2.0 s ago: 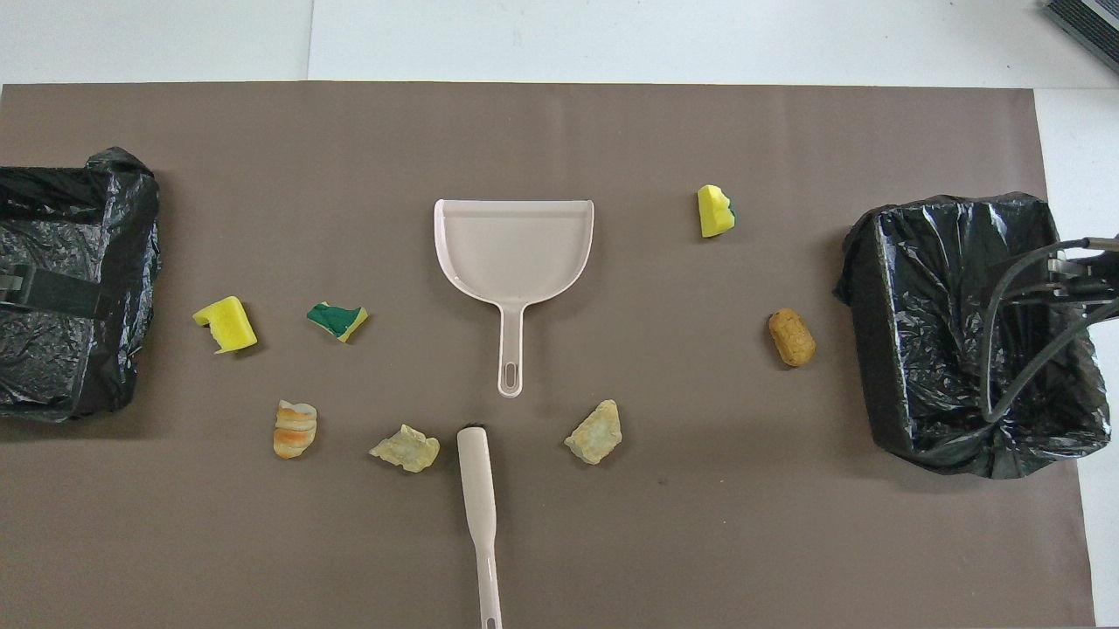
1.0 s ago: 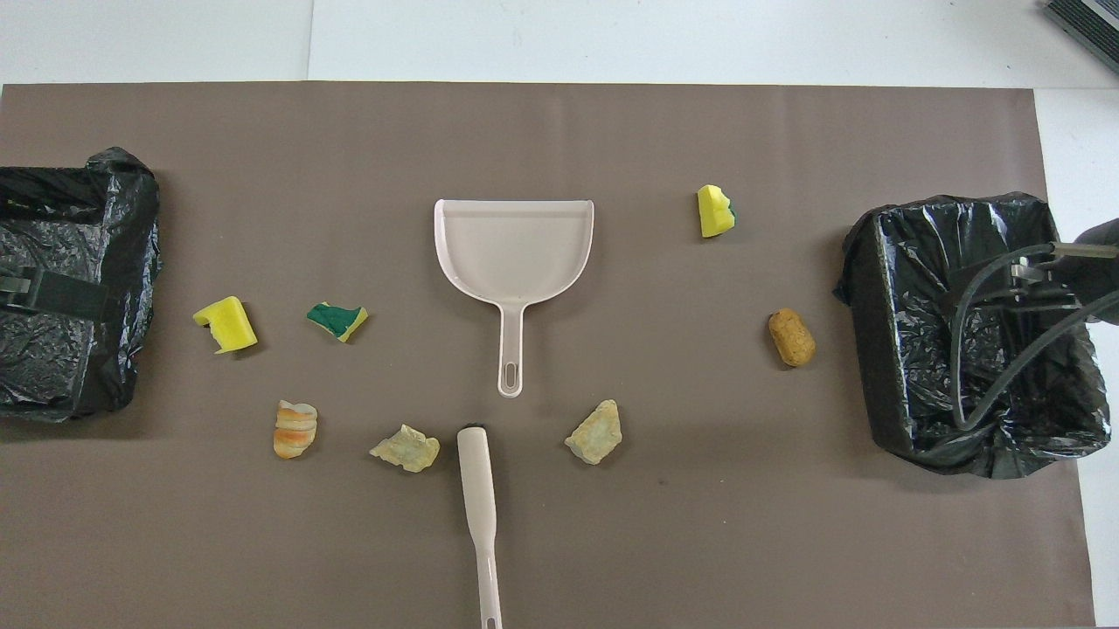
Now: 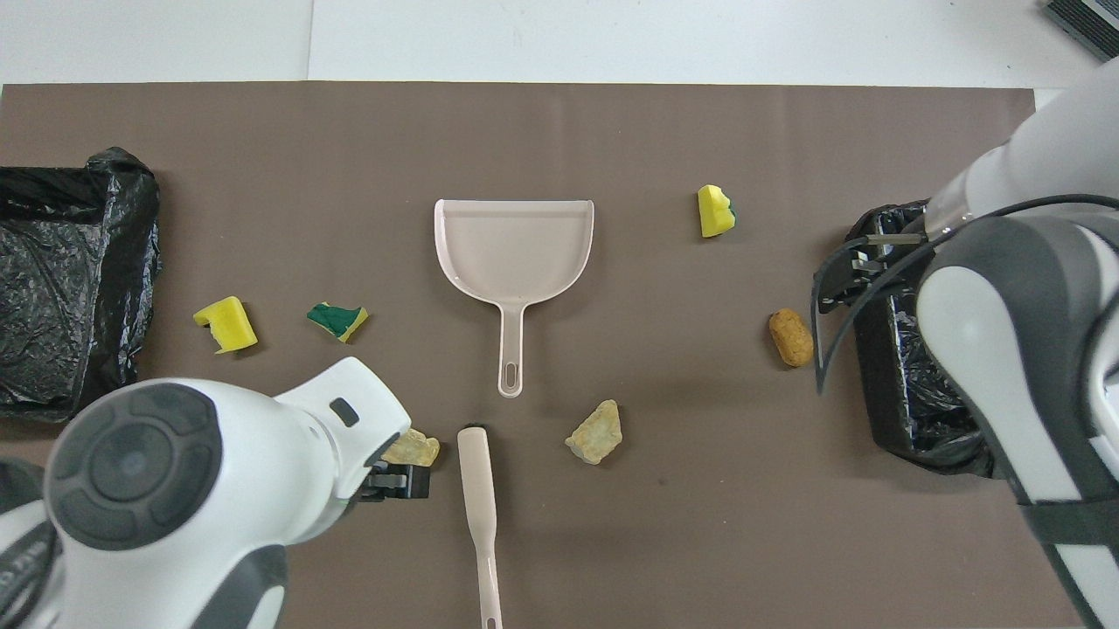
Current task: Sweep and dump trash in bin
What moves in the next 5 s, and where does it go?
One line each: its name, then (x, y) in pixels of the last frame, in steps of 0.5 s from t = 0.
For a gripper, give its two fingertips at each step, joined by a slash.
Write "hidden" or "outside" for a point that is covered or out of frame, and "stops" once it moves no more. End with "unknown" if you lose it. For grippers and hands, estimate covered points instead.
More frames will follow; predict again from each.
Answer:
beige hand brush: (481, 528) (481, 528) (481, 528) (481, 530) (481, 531) (480, 535) (479, 536) (477, 535) (384, 453) (222, 358) (179, 351)
robot's left gripper: (396, 474)/(306, 472) (485, 554)/(409, 551) (507, 587)/(437, 590) (492, 582)/(469, 583) (493, 584)/(474, 586) (491, 588)/(470, 589) (490, 587)/(466, 587) (488, 582)/(469, 583) (407, 499)/(387, 502) (231, 403)/(210, 405) (166, 381)/(145, 381)
robot's right gripper: (908, 306)/(828, 305) (760, 283)/(693, 274) (644, 288)/(581, 269) (633, 287)/(570, 267) (628, 289)/(565, 270) (627, 289)/(565, 270) (627, 288)/(564, 269) (627, 288)/(564, 269) (606, 282)/(543, 264) (554, 318)/(489, 304) (537, 348)/(483, 344)

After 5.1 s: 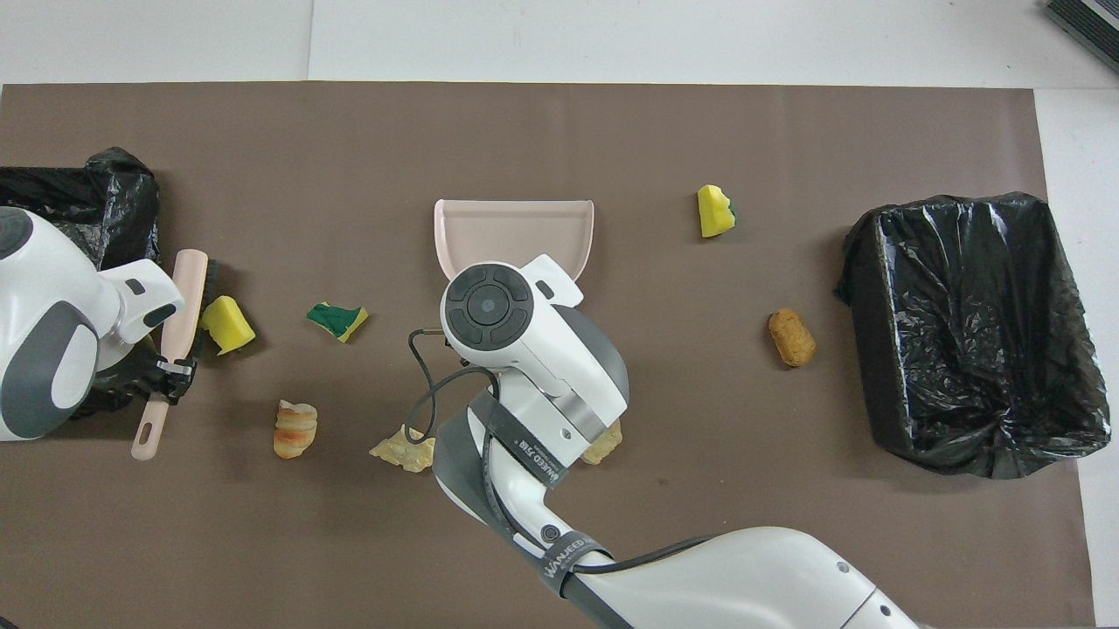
pale pink dustpan: (512, 271) (514, 269) (515, 275) (529, 305) (540, 342) (540, 371) (540, 380) (538, 373) (534, 362) stops
beige hand brush: (171, 351) (243, 370) (286, 384) (279, 426) (268, 465) (294, 472) (347, 478) (403, 474) (455, 465) (476, 420) (392, 361)
yellow sponge piece: (227, 325) (294, 347) (337, 360) (337, 376) (328, 383) (337, 379) (380, 366) (416, 351) (442, 337) stops
green and yellow sponge piece: (337, 321) (337, 321) (365, 318) stops
orange-striped bread piece: (294, 428) (294, 428) (294, 428) (295, 428) (303, 429) (321, 431) hidden hidden (488, 418) stops
jagged tan food scrap: (406, 449) (406, 449) (406, 449) (406, 449) (406, 449) (406, 449) (424, 448) (464, 436) (510, 419) (534, 409) (539, 407)
robot's left gripper: (170, 395)/(149, 394) (234, 411)/(214, 408) (298, 419)/(278, 416) (279, 465)/(257, 468) (273, 509)/(251, 517) (299, 508)/(278, 515) (358, 521)/(338, 523) (401, 514)/(381, 515) (457, 513)/(438, 513) (500, 464)/(480, 464) (402, 400)/(383, 404)
robot's right gripper: (538, 345)/(485, 342) (527, 340)/(506, 341) (543, 336)/(521, 342) (591, 348)/(574, 363) (625, 346)/(619, 368) (632, 348)/(633, 371) (618, 354)/(621, 377) (619, 351)/(622, 373) (621, 341)/(622, 362) stops

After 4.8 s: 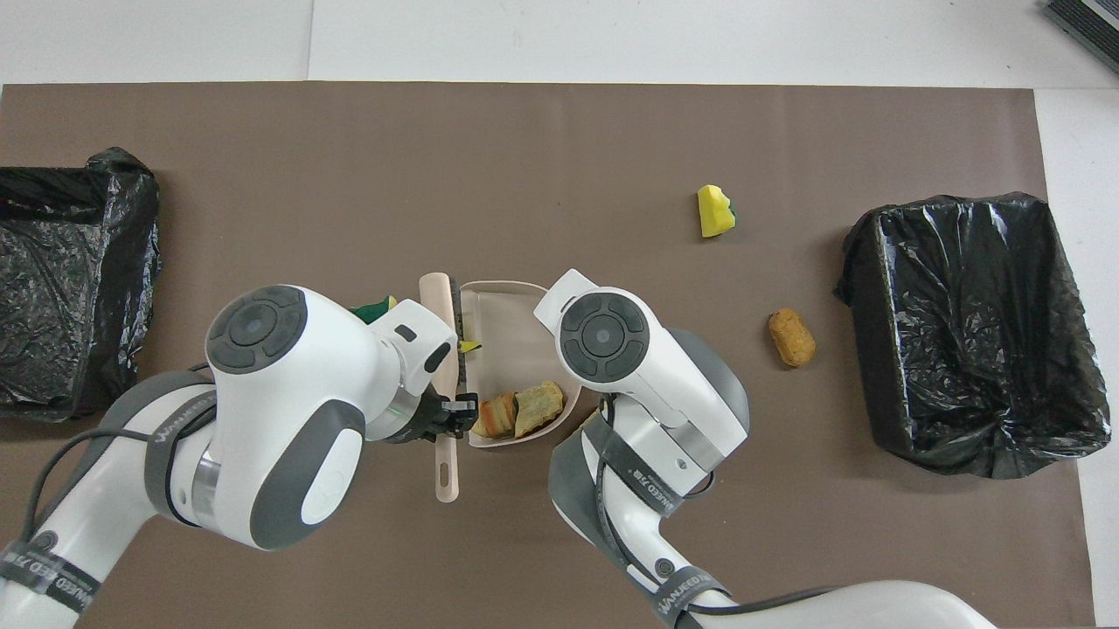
pale pink dustpan: (533, 360) (533, 360) (533, 360) (533, 360) (533, 360) (545, 351) (579, 325) (702, 293) (870, 273) (1001, 297) (1062, 322)
beige hand brush: (442, 383) (295, 320) (325, 348) (423, 385) (474, 410) (456, 390) (423, 423) (471, 520) (509, 557) (513, 562) (517, 564)
yellow sponge piece: (448, 334) (448, 334) (448, 334) (496, 340) (541, 356) (554, 349) (594, 327) (721, 293) (887, 278) (1015, 296) (1053, 313)
green and yellow sponge piece: (371, 316) (371, 316) (374, 316) (455, 324) (517, 334) (531, 328) (566, 306) (688, 270) (852, 254) (980, 273) (1027, 294)
orange-striped bread piece: (495, 416) (491, 416) (491, 416) (493, 416) (499, 414) (503, 407) (537, 388) (663, 361) (829, 345) (943, 359) (969, 373)
jagged tan food scrap: (539, 407) (539, 407) (539, 407) (539, 407) (540, 405) (546, 396) (586, 377) (716, 348) (885, 334) (1006, 353) (1039, 372)
robot's left gripper: (457, 426)/(437, 429) (306, 360)/(287, 363) (325, 388)/(306, 387) (425, 426)/(407, 423) (482, 455)/(464, 453) (462, 432)/(443, 431) (435, 470)/(414, 471) (483, 568)/(461, 570) (523, 609)/(503, 612) (527, 613)/(508, 616) (530, 618)/(511, 620)
robot's right gripper: (622, 339)/(624, 361) (622, 339)/(624, 361) (622, 339)/(624, 361) (622, 339)/(624, 361) (622, 339)/(624, 361) (630, 331)/(631, 353) (683, 306)/(684, 328) (824, 266)/(827, 291) (1004, 250)/(1008, 276) outside outside

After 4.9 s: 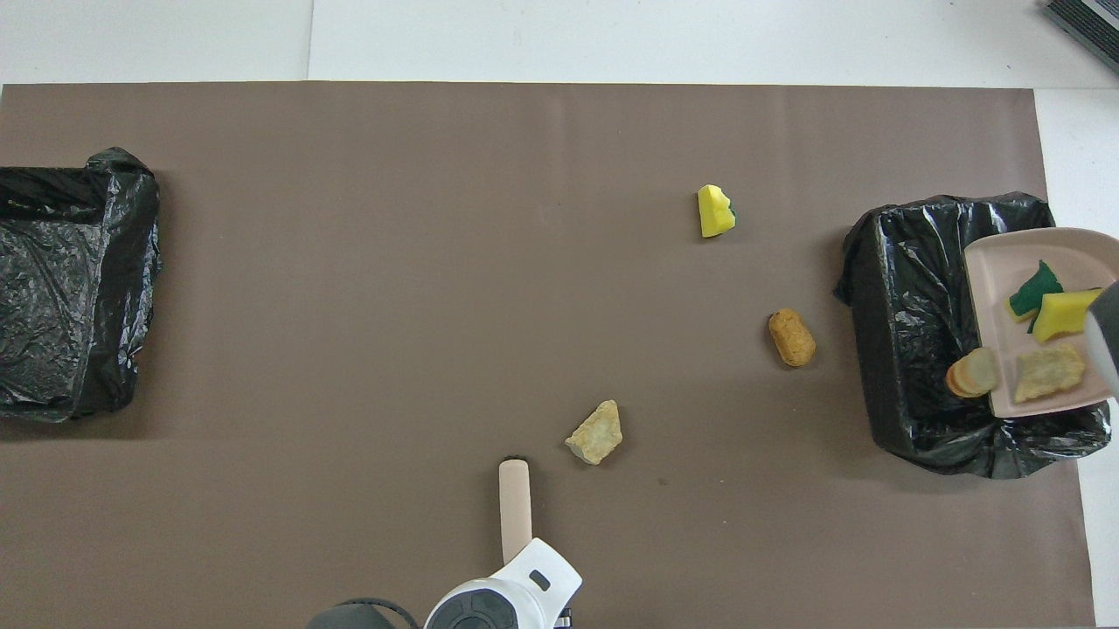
pale pink dustpan: (1060, 320) (1073, 333) (1087, 347) (958, 308) (798, 259) (657, 226) (573, 236) (541, 242) (520, 247) stops
yellow sponge piece: (1067, 313) (996, 315) (925, 318) hidden hidden (921, 318) stops
green and yellow sponge piece: (1035, 294) (992, 297) (948, 300) hidden hidden (946, 301) stops
orange-striped bread piece: (974, 372) (948, 376) (923, 381) hidden hidden (921, 381) stops
jagged tan food scrap: (1047, 372) (1007, 373) (967, 374) stops
robot's left gripper: (531, 618)/(512, 620) (526, 615)/(508, 617) (555, 572)/(494, 578) (498, 453)/(420, 452) (342, 322)/(253, 320) (222, 276)/(121, 266) (216, 290)/(114, 276) (193, 292)/(89, 280) (178, 296)/(73, 286) (177, 303)/(72, 293) (264, 283)/(168, 272)
robot's right gripper: outside outside outside (1116, 295)/(1113, 323) (896, 298)/(883, 318) (731, 291)/(713, 304) (611, 315)/(591, 323) (544, 322)/(523, 323) (538, 323)/(499, 322) (553, 333)/(483, 331) (555, 438)/(482, 444)

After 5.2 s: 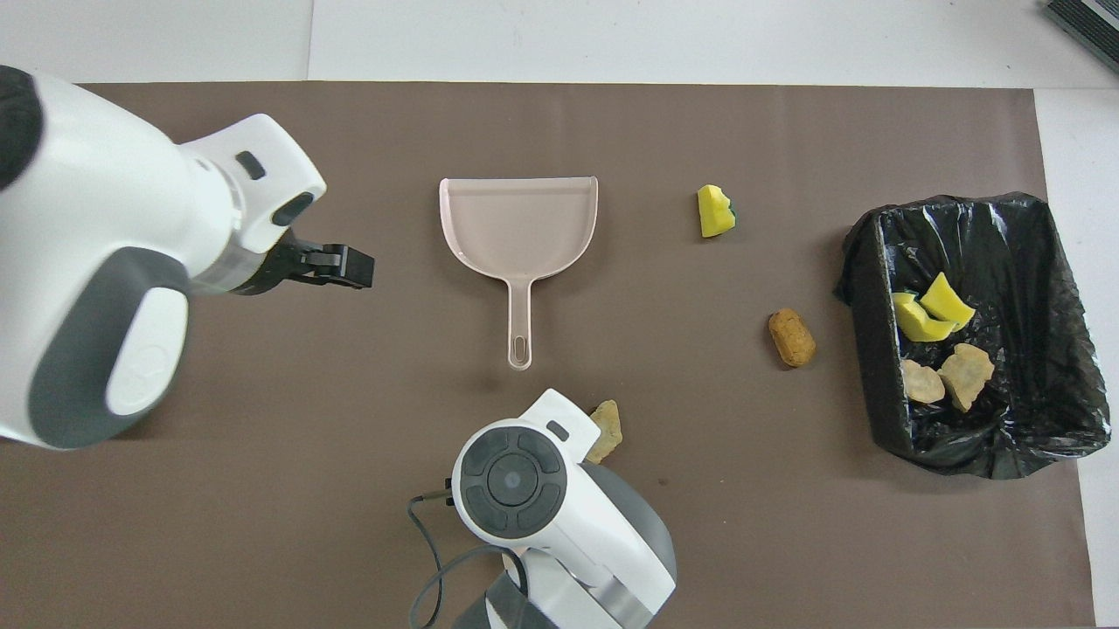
pale pink dustpan: (519, 248) (519, 248) (519, 248) (519, 248) (517, 243) (487, 244) (441, 255) (434, 293) (435, 338) (440, 376) (447, 400)
beige hand brush: (516, 559) (516, 559) (516, 559) (516, 559) (520, 558) (549, 539) (605, 500) (714, 375) (833, 351) (818, 374) (722, 393)
brown nugget: (792, 337) (792, 337) (792, 337) (792, 337) (792, 337) (792, 337) (792, 337) (792, 337) (792, 337) (774, 340) (679, 364)
robot's left gripper: (355, 275)/(268, 266) (498, 288)/(427, 286) (546, 298)/(481, 298) (548, 304)/(493, 302) (529, 301)/(507, 300) (467, 294)/(446, 287) (384, 307)/(368, 290) (354, 322)/(346, 301) (354, 361)/(349, 339) (359, 401)/(356, 378) (363, 435)/(358, 412)
robot's right gripper: (554, 479)/(481, 486) (564, 577)/(493, 582) (562, 616)/(493, 618) (561, 622)/(498, 623) (540, 620)/(518, 621) (537, 612)/(518, 612) (618, 561)/(597, 561) (726, 429)/(706, 431) (861, 395)/(840, 399) (846, 420)/(827, 423) (744, 440)/(725, 444)

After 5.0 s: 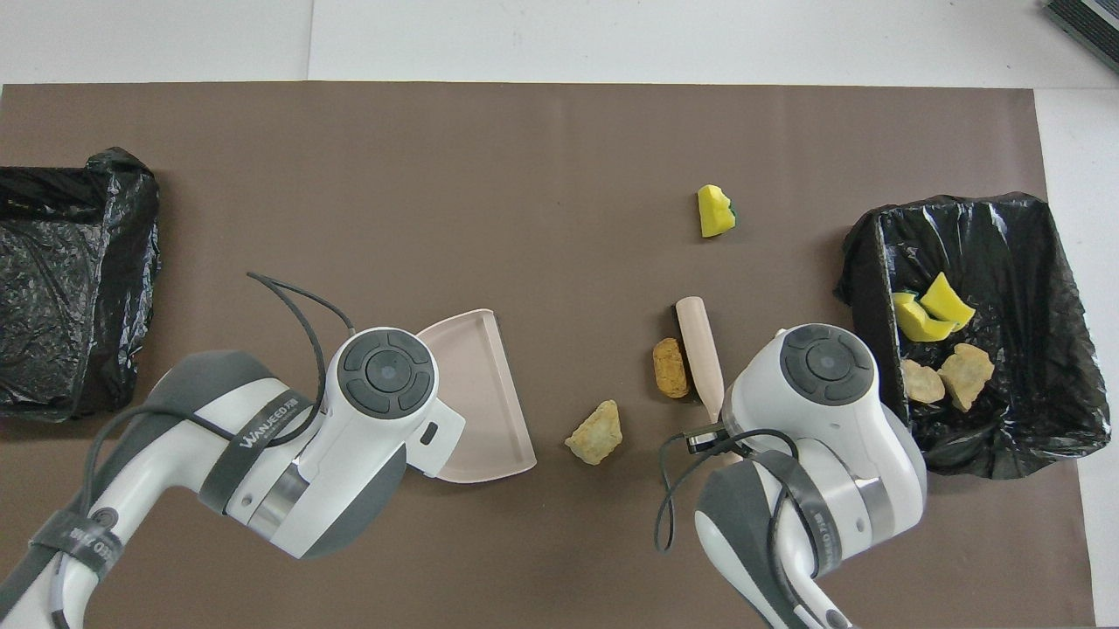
pale pink dustpan: (448, 402) (451, 431) (445, 435) (442, 432) (442, 432) (441, 429) (437, 424) (433, 421) stops
beige hand brush: (712, 395) (602, 427) (556, 442) (615, 395) (742, 304) (774, 257) (690, 301) (619, 353) (616, 376) (602, 414) (535, 461)
wedge-shaped tan food scrap: (594, 433) (572, 447) (544, 463) (548, 458) (554, 459) (553, 463) (553, 463) (553, 463) (553, 463) (548, 465) (530, 472)
brown nugget: (670, 367) (557, 384) (508, 396) (516, 391) (536, 385) (548, 383) (547, 383) (547, 383) (547, 383) (538, 385) (500, 395)
small yellow sponge chunk: (715, 211) (715, 211) (715, 211) (715, 211) (715, 211) (712, 213) (665, 243) (602, 289) (582, 328) (579, 356) (549, 363)
robot's left gripper: (366, 437)/(360, 414) (363, 464)/(358, 441) (359, 471)/(355, 448) (354, 464)/(349, 442) (354, 464)/(349, 442) (354, 461)/(349, 439) (352, 460)/(347, 437) (347, 457)/(341, 435) stops
robot's right gripper: (733, 443)/(715, 447) (627, 478)/(609, 481) (524, 520)/(505, 523) (643, 448)/(624, 453) (788, 341)/(769, 347) (811, 295)/(793, 300) (721, 339)/(704, 346) (633, 407)/(616, 413) (665, 414)/(646, 420) (635, 470)/(617, 476) (553, 515)/(535, 518)

